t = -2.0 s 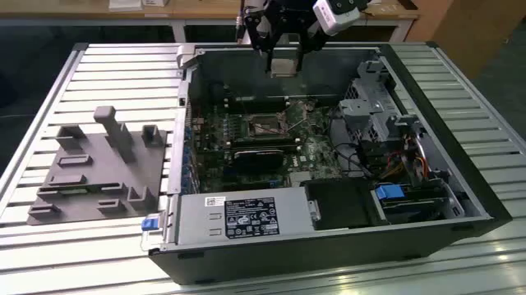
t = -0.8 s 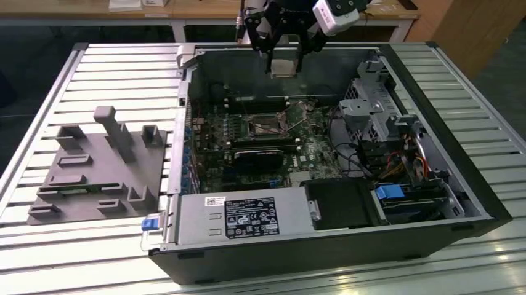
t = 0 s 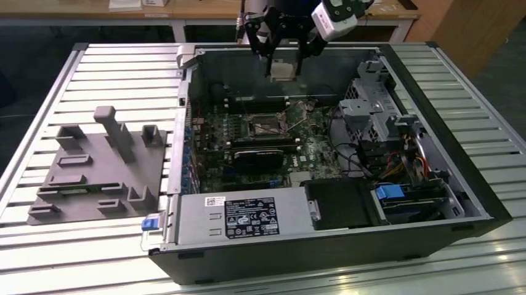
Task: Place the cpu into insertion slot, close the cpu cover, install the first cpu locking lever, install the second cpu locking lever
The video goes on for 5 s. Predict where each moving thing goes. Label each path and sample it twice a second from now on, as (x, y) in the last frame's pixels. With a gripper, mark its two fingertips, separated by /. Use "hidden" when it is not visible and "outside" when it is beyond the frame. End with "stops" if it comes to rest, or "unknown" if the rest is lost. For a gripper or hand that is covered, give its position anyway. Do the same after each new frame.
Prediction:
square silver CPU: (283, 72) (282, 76) (282, 79) (281, 81) (280, 84) (280, 87) (279, 89) stops
gripper: (293, 79)/(270, 79) (293, 82)/(270, 82) (292, 86)/(269, 86) (291, 88)/(269, 88) (290, 90)/(268, 90) (290, 93)/(268, 93) (289, 96)/(267, 96) (289, 97)/(267, 97) stops

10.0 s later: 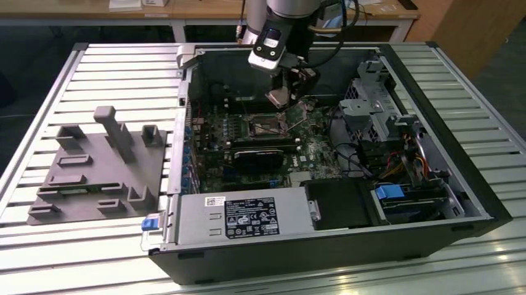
square silver CPU: (280, 98) (280, 98) (280, 99) (280, 99) (280, 101) (278, 102) (277, 104) (276, 107) (276, 109) stops
gripper: (290, 110)/(278, 96) (290, 111)/(279, 96) (290, 112)/(280, 97) (289, 113)/(281, 98) (288, 114)/(282, 99) (286, 116)/(281, 100) (283, 118)/(279, 103) (282, 121)/(278, 106) (281, 123)/(277, 108) (280, 124)/(277, 109) (280, 127)/(276, 112)

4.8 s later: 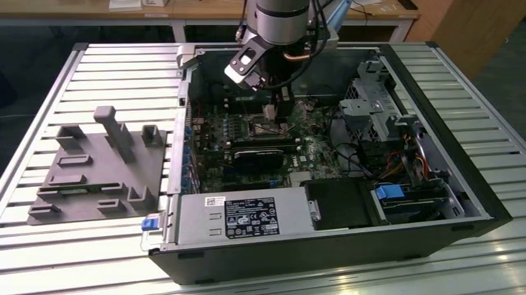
square silver CPU: (275, 111) (275, 114) (274, 115) (273, 115) (271, 116) (270, 118) (269, 119) (268, 121) stops
gripper: (280, 126)/(276, 111) (279, 128)/(276, 113) (278, 128)/(275, 113) (277, 128)/(274, 113) (275, 129)/(272, 114) (274, 130)/(271, 116) (273, 132)/(270, 117) (272, 133)/(269, 118) stops

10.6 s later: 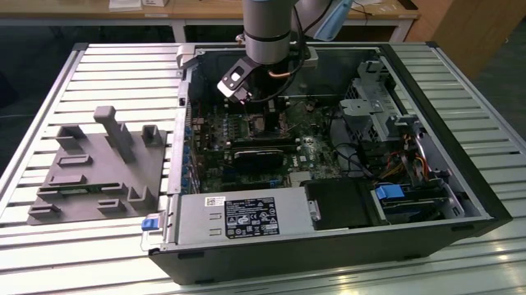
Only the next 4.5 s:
gripper: (269, 135)/(267, 118) (269, 134)/(267, 118) (269, 131)/(267, 123) (268, 129)/(268, 125) (268, 127)/(268, 127) (268, 126)/(268, 126) (269, 122)/(269, 122) (269, 118)/(269, 118) stops

